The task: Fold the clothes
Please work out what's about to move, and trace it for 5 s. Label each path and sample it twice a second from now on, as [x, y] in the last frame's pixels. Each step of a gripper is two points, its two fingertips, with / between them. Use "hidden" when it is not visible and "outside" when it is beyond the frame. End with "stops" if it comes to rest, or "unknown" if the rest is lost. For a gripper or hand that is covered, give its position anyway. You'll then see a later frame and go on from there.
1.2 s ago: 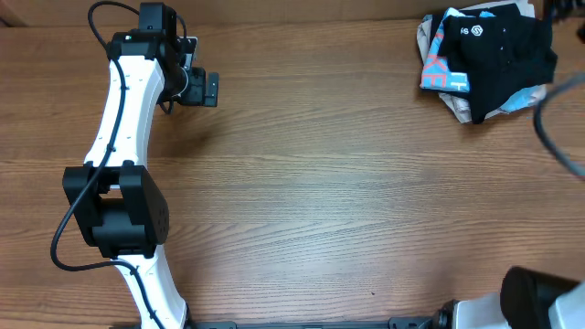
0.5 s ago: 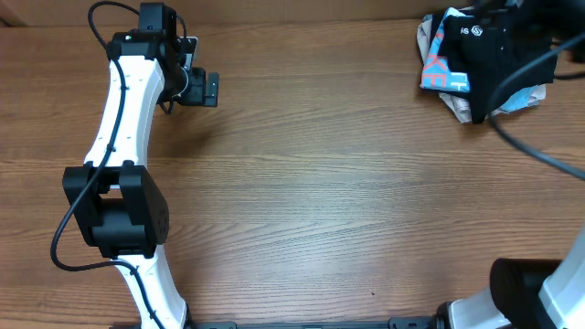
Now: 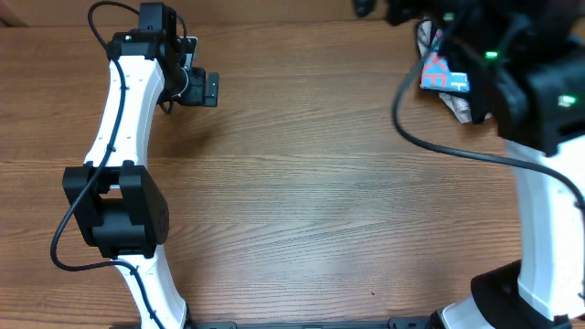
robot's left gripper: [172, 99]/[214, 99] [172, 99]/[214, 99] [172, 99]/[214, 99] [172, 99]/[214, 99] [172, 99]/[214, 99] [172, 99]/[214, 99] [172, 99]/[214, 99] [172, 99]/[214, 99] [172, 99]/[214, 99] [131, 57]/[189, 60] [54, 75]/[135, 79]
robot's right gripper: outside outside [290, 43]/[335, 23] [379, 89]/[430, 73] [412, 160]/[461, 149] [409, 183]/[455, 175] [409, 189]/[455, 183] stops

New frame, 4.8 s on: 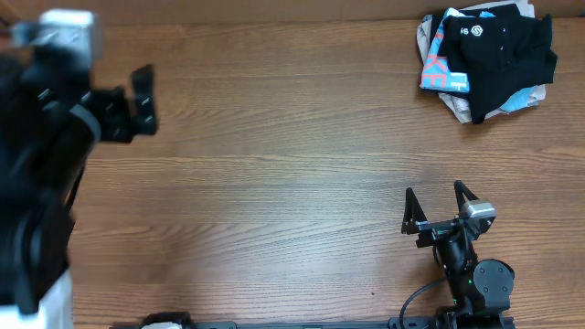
robot's left gripper: [71, 69]/[147, 72] [120, 123]/[182, 132] [158, 178]/[210, 186] [160, 191]/[209, 195] stops

